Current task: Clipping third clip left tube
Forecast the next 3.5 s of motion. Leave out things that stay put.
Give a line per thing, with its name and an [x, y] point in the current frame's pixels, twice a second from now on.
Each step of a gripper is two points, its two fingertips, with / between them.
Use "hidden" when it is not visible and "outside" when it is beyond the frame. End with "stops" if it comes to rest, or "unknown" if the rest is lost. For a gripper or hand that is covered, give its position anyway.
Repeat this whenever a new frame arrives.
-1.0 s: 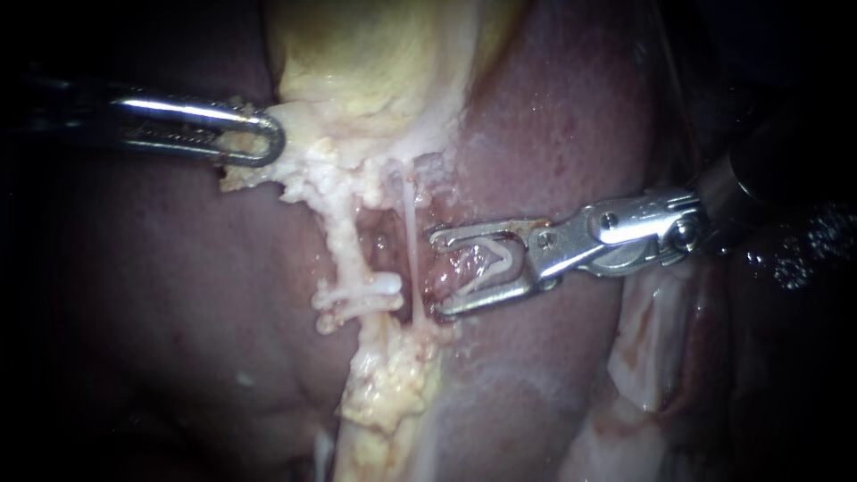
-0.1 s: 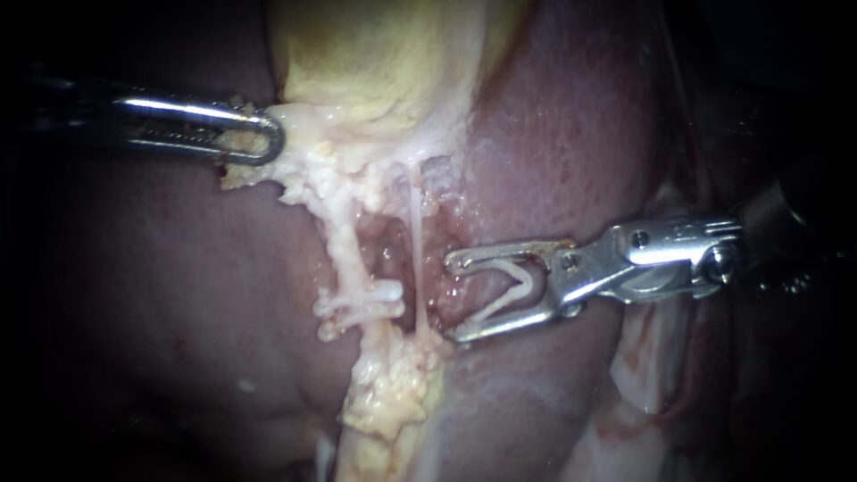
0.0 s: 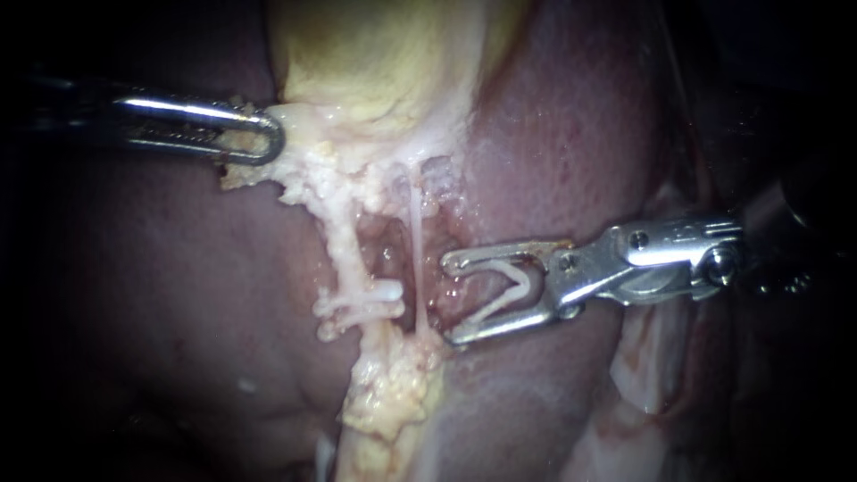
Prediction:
white surgical clip: [494, 289] [464, 282] [446, 275] [425, 270] [387, 268] [359, 262] [351, 263] [349, 252]
right gripper: [441, 261]/[447, 339] [410, 251]/[412, 329] [396, 245]/[397, 319] [375, 243]/[379, 314] [342, 241]/[340, 317] [305, 234]/[307, 304] [293, 234]/[295, 306] [291, 226]/[286, 292]

